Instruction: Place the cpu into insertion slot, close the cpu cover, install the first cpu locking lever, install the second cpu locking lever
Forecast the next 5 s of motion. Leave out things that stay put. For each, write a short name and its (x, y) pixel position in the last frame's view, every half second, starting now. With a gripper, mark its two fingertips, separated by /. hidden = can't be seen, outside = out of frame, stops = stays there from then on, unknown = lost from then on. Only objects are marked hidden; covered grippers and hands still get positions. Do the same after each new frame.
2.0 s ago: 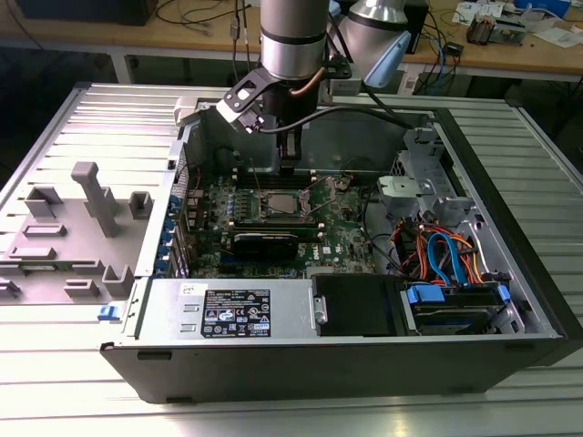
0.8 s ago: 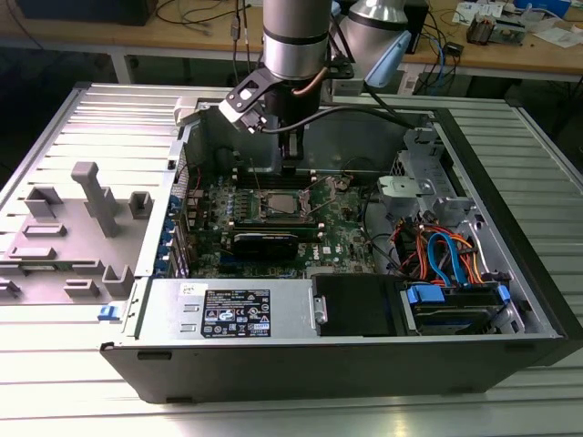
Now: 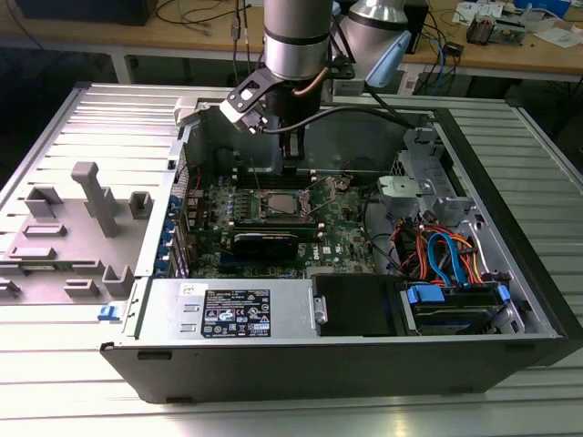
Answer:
gripper: (289, 174)/(289, 174) (289, 174)/(289, 174) (290, 174)/(290, 174) (292, 174)/(291, 174) (294, 175)/(294, 174) (297, 175)/(297, 174) stops

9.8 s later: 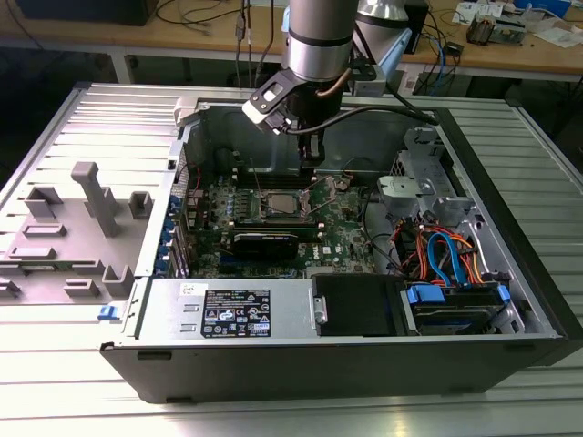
gripper: (306, 175)/(305, 175) (307, 175)/(307, 175) (308, 175)/(308, 175) (309, 175)/(309, 175) (309, 175)/(309, 175) (310, 175)/(310, 175) (316, 175)/(316, 175) (318, 175)/(318, 175) (318, 175)/(318, 175) (320, 175)/(320, 175) (328, 177)/(328, 176)

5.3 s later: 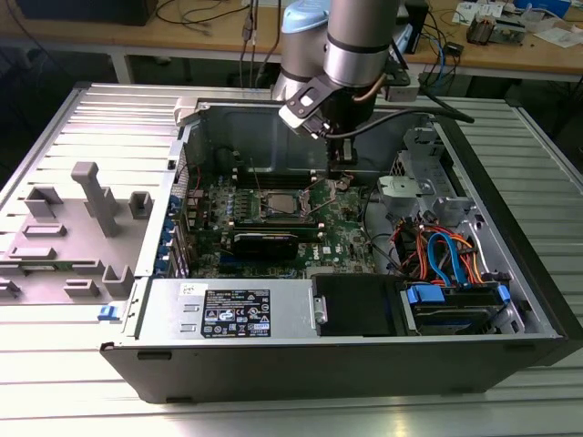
gripper: (332, 177)/(332, 177) (340, 179)/(340, 179) (347, 181)/(347, 181) (347, 185)/(347, 185) (345, 189)/(345, 189) (344, 189)/(344, 189) (343, 189)/(343, 189) (339, 189)/(339, 189) stops

